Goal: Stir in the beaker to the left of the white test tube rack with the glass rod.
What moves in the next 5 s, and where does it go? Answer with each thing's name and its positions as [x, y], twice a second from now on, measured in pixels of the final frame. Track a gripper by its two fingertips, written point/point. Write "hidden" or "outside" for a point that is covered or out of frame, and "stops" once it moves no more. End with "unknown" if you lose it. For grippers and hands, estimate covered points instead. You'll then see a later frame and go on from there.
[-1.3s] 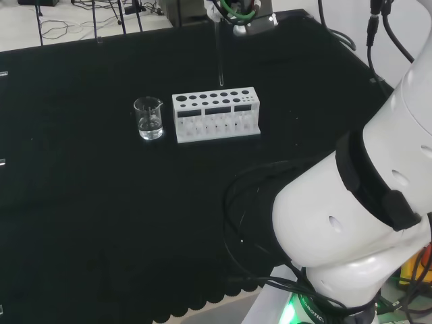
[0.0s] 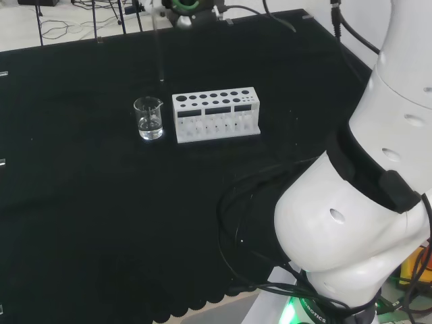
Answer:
clear glass rod: [157, 42] [143, 54] [142, 66] [144, 78] [143, 88] [143, 89] [145, 89] [146, 90] [139, 90] [148, 91] [144, 94]
robot gripper: [150, 12]/[157, 11] [136, 25]/[143, 25] [136, 37]/[142, 36] [137, 50]/[144, 49] [137, 60]/[144, 59] [136, 62]/[143, 61] [139, 61]/[146, 61] [140, 62]/[147, 62] [132, 62]/[138, 61] [141, 63]/[148, 62] [137, 67]/[144, 66]

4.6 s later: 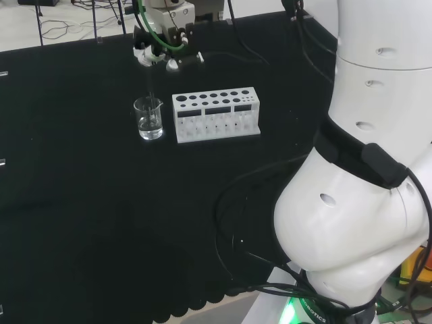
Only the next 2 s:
clear glass rod: [151, 91] [142, 95] [148, 95] [148, 94] [139, 92]
robot gripper: [144, 63]/[151, 63] [136, 67]/[142, 67] [141, 67]/[148, 67] [141, 67]/[147, 66] [131, 65]/[138, 64]

